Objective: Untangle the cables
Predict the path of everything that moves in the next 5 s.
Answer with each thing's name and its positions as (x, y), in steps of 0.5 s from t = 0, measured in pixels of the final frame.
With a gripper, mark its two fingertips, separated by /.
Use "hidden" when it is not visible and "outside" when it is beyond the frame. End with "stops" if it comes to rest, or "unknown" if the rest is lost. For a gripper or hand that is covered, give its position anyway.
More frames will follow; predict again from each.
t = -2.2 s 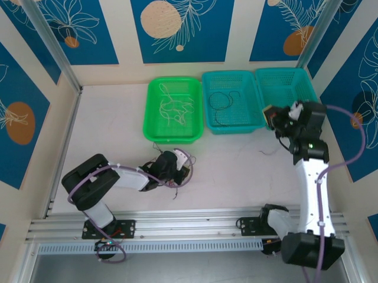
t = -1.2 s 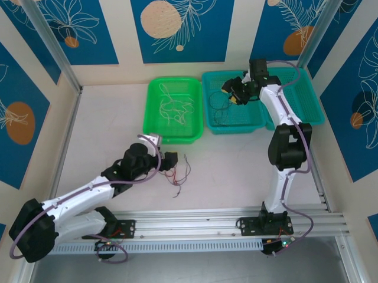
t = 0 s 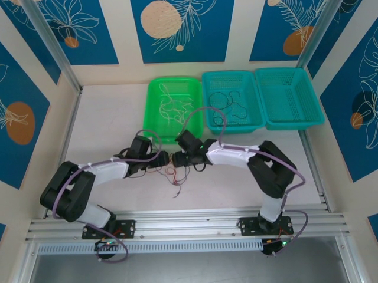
black cable: (181, 177) (183, 175) (190, 167) (198, 157) (206, 147) (201, 152) (197, 158) (203, 166) (200, 154) (202, 158) (201, 165)
black cable: (169, 174) (170, 173) (180, 167) (193, 160) (205, 153) (200, 157) (194, 161) (191, 160) (183, 157) (188, 162) (188, 166)
red cable: (172, 173) (170, 167) (180, 163) (193, 159) (206, 155) (201, 161) (197, 166) (197, 176) (194, 171) (200, 176) (199, 179)
red cable: (164, 170) (160, 165) (172, 163) (187, 161) (202, 159) (199, 162) (196, 165) (190, 167) (178, 167) (183, 170) (184, 173)
robot's left gripper: (152, 160)/(166, 158) (154, 160)/(158, 159) (140, 161)/(145, 160) (157, 157)/(166, 158) (183, 138)/(193, 152) (211, 141)/(214, 147) (210, 139)/(210, 139) (209, 137)/(209, 137) (202, 128)/(202, 128) (198, 136)/(198, 137) (199, 143)/(199, 144)
robot's right gripper: (177, 160)/(187, 158) (189, 160)/(189, 160) (235, 137)/(235, 137) (227, 128)/(227, 128) (213, 116)/(213, 116) (203, 122)/(203, 122) (213, 142)/(226, 140) (199, 156)/(214, 152) (191, 157)/(202, 155) (198, 142)/(210, 144) (191, 171)/(204, 171)

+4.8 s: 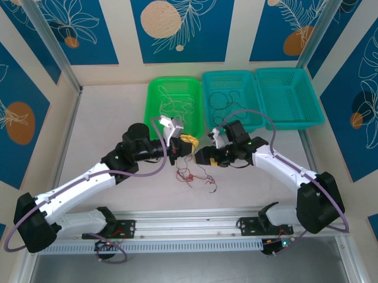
black cable: (201, 165) (200, 165) (195, 157) (190, 150) (172, 133) (141, 125) (156, 110) (188, 88) (219, 77) (227, 91) (223, 108)
black cable: (188, 166) (188, 166) (188, 158) (188, 150) (179, 138) (144, 130) (174, 123) (196, 102) (217, 97) (229, 117) (221, 137)
red cable: (200, 179) (198, 179) (202, 170) (205, 160) (233, 151) (248, 154) (251, 155) (249, 154) stops
red cable: (185, 173) (184, 172) (187, 165) (190, 158) (215, 155) (232, 153) (234, 151) (231, 150) stops
robot's left gripper: (198, 142)/(198, 142) (199, 141)/(199, 141) (198, 135)/(198, 135) (180, 128)/(180, 128) (135, 117)/(135, 117) (101, 108)/(101, 108) (153, 90)/(153, 90) (198, 43)/(198, 43) (225, 20)/(225, 20) (228, 66)/(230, 67) (211, 69)/(229, 72)
robot's right gripper: (195, 161)/(207, 163) (187, 178)/(200, 178) (187, 177)/(194, 177) (203, 167)/(203, 167) (240, 154)/(240, 155) (264, 165)/(264, 165) (250, 159)/(250, 160) stops

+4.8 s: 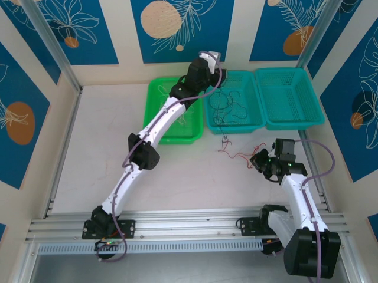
black cable: (223, 133) (217, 143) (216, 143) (213, 140) (213, 140) (213, 141) (215, 144) (222, 131) (229, 110) (233, 113) (234, 113)
red cable: (250, 155) (242, 157) (202, 190) (201, 188) (201, 188) (201, 188) (201, 188) (201, 188) (201, 188) (201, 188) (205, 189)
red cable: (232, 151) (227, 153) (213, 167) (211, 167) stops
robot's left gripper: (220, 70)/(225, 71) (206, 66)/(226, 70) (213, 61)/(233, 69) (213, 64)/(232, 81) (185, 99)/(203, 118) (169, 118)/(186, 138) (166, 126)/(182, 148) (170, 133)/(182, 158) (173, 140)/(184, 163) (187, 156)/(198, 163) (194, 162)/(205, 163)
robot's right gripper: (252, 160)/(252, 160) (245, 162)/(245, 162) (217, 181)/(231, 183) (213, 146)/(226, 146) (206, 144)/(216, 142) (205, 140)/(209, 139) (212, 144)/(212, 144) (228, 106)/(228, 106) (218, 97)/(233, 99) (216, 142)/(230, 146) (208, 176)/(212, 177)

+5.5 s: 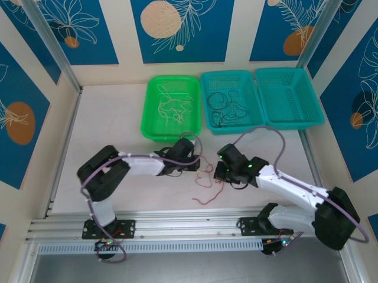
red cable: (213, 190) (249, 159) (273, 96) (278, 101) (283, 106) stops
red cable: (204, 172) (186, 168) (187, 165) (192, 158) (198, 152) (206, 145) (214, 132) (265, 86) (284, 95) (286, 99) (286, 99)
robot's left gripper: (198, 163)/(198, 163) (177, 160)/(177, 160) (184, 153)/(184, 153) (184, 151)/(184, 151) (197, 136)/(197, 136) (204, 131)/(204, 131) (201, 132)/(208, 138) (197, 139)/(203, 151) (176, 132)/(190, 144) (134, 134)/(157, 138) (97, 145)/(120, 142)
robot's right gripper: (219, 173)/(219, 173) (256, 156)/(256, 156) (291, 78)/(292, 78) (283, 74)/(301, 85) (237, 117)/(253, 122) (200, 146)/(206, 144) (207, 134)/(207, 134) (264, 85)/(264, 85) (284, 75)/(296, 85) (257, 115)/(273, 123) (244, 136)/(264, 138)

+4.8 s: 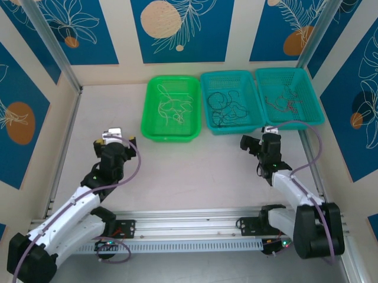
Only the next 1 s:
robot's left gripper: (104, 139)/(128, 137) (100, 145)/(122, 143) (110, 136)/(130, 136)
robot's right gripper: (247, 137)/(267, 142) (243, 134)/(263, 136) (242, 132)/(261, 133)

